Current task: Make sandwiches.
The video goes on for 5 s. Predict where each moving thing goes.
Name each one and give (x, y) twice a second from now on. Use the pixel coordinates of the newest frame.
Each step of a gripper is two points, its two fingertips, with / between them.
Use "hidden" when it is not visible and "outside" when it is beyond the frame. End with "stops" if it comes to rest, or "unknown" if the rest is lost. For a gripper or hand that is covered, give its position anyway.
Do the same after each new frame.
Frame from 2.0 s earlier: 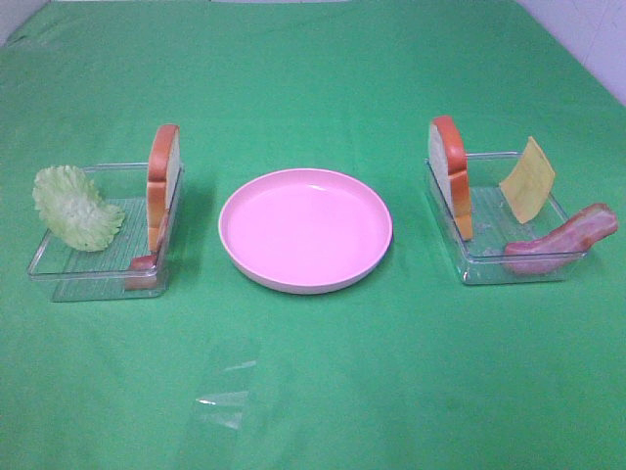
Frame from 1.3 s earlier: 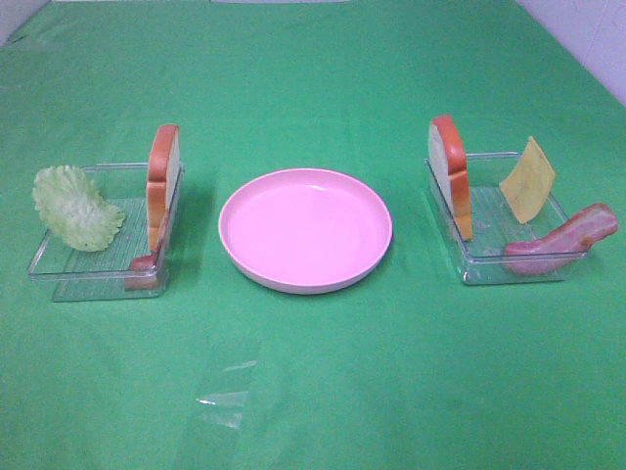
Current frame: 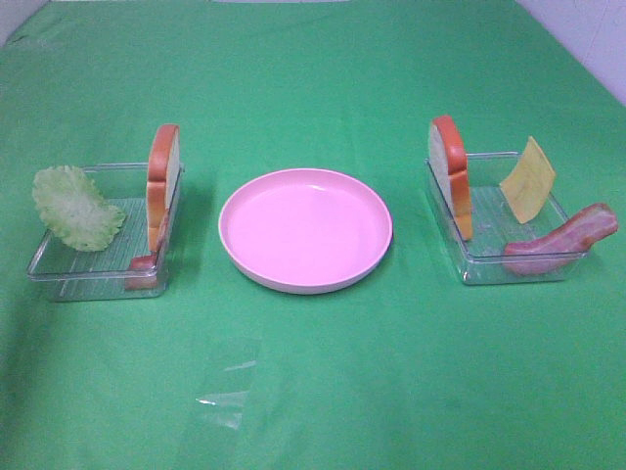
bread slice: (163, 186) (163, 186) (163, 186) (163, 186) (163, 186) (160, 187) (156, 188) (156, 177) (169, 106) (222, 78) (308, 152)
left gripper: outside (0, 39)/(68, 26) (74, 79)/(174, 72) (96, 107)/(194, 106) (124, 152)/(208, 149) (133, 160)/(189, 162) (143, 168)/(169, 174) (140, 155)/(168, 162) (149, 80)/(177, 85) (195, 57)/(225, 58) (280, 134)/(310, 132)

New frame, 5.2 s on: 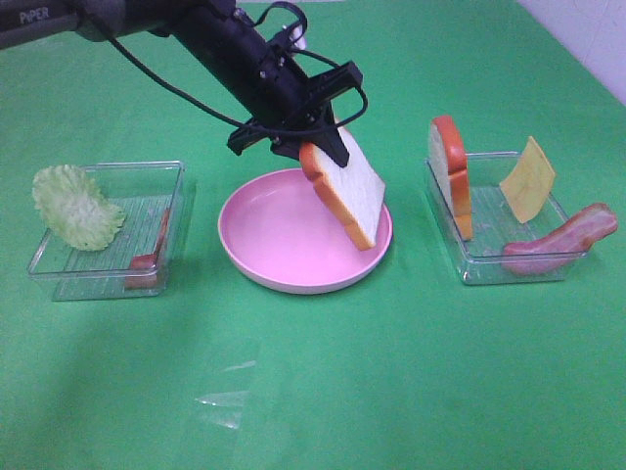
bread slice: (343, 184) (347, 202) (331, 209) (319, 212) (308, 222) (298, 233) stops
left gripper: (315, 167)/(345, 164) (316, 182)/(346, 182) (296, 192)/(349, 184) (276, 192)/(351, 174) (235, 133)/(319, 120) (135, 69)/(230, 66) (23, 108)/(92, 102) (0, 156)/(22, 143) (1, 153)/(41, 140) (10, 179)/(72, 166) (20, 206)/(103, 192)

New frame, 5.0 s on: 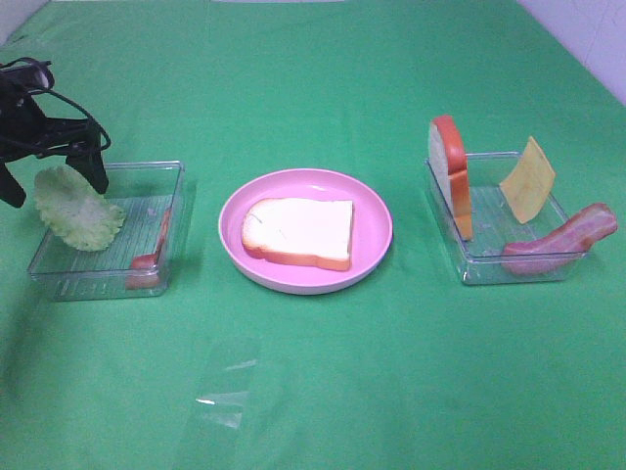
green lettuce leaf: (76, 209) (79, 209) (81, 209) (103, 144) (182, 60) (269, 89) (350, 156) (345, 202) (312, 217) (303, 224) (301, 228)
left gripper: (20, 206)/(103, 192) (39, 200)/(86, 194) (59, 195)/(68, 196) (94, 126)/(103, 127) (170, 45)/(178, 45) (261, 74)/(268, 74) (343, 140)/(351, 139) (338, 183)/(346, 183) (292, 197)/(309, 197) (265, 195)/(339, 196) (260, 179)/(343, 180)

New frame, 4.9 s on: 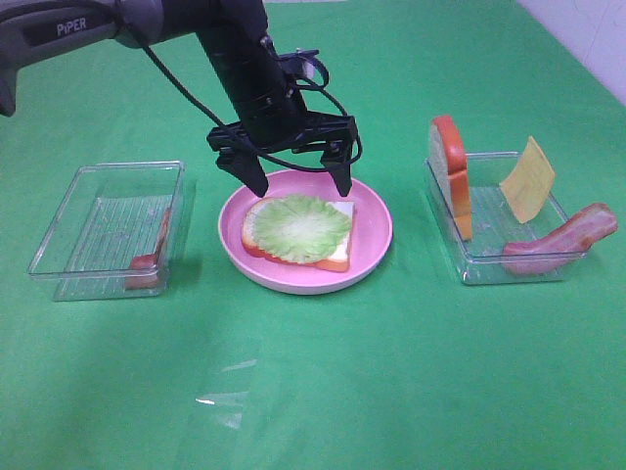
left gripper: (262, 196)/(345, 195) (251, 131)/(334, 134) (181, 27)/(272, 18) (132, 65)/(229, 56) (101, 127)/(202, 115) (88, 171)/(193, 155) (125, 201)/(229, 196) (123, 218)/(215, 216) (121, 236)/(200, 237) (132, 243)/(183, 245) (154, 237)/(166, 238)

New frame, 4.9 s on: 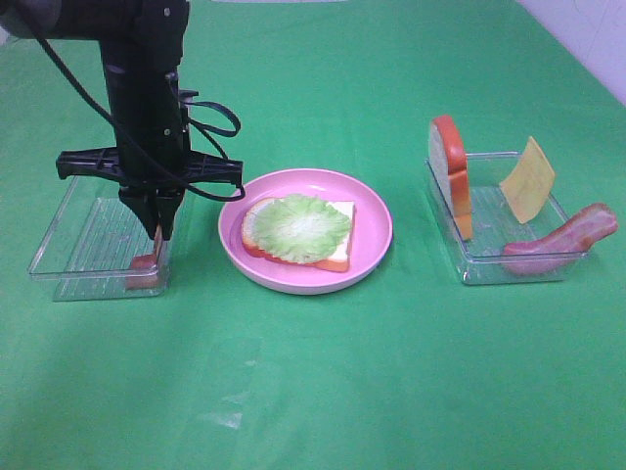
bacon strip: (151, 255) (151, 253) (153, 236) (184, 103) (235, 104) (356, 170) (339, 215) (319, 223) (314, 226) stops
left gripper: (154, 238)/(166, 239) (158, 234)/(165, 235) (158, 215)/(166, 216) (172, 82)/(180, 83) (225, 77)/(232, 78) (346, 140)/(354, 136) (318, 196)/(326, 193) (278, 209)/(291, 207) (262, 212)/(297, 207) (237, 210)/(319, 197) (225, 124)/(310, 118)

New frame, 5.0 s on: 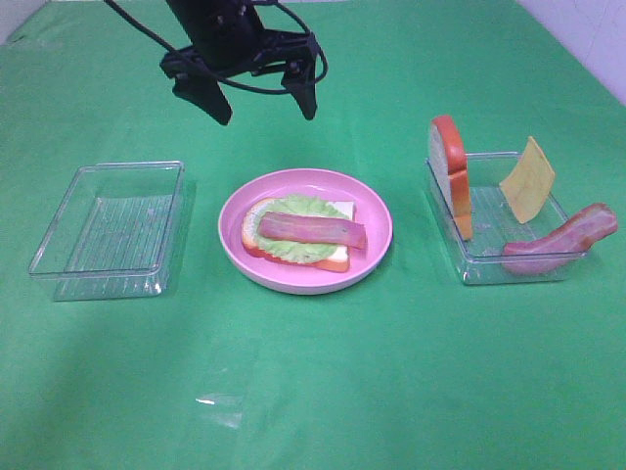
left gripper: (225, 124)/(310, 118) (81, 113)/(179, 120) outside outside outside outside outside outside outside outside outside

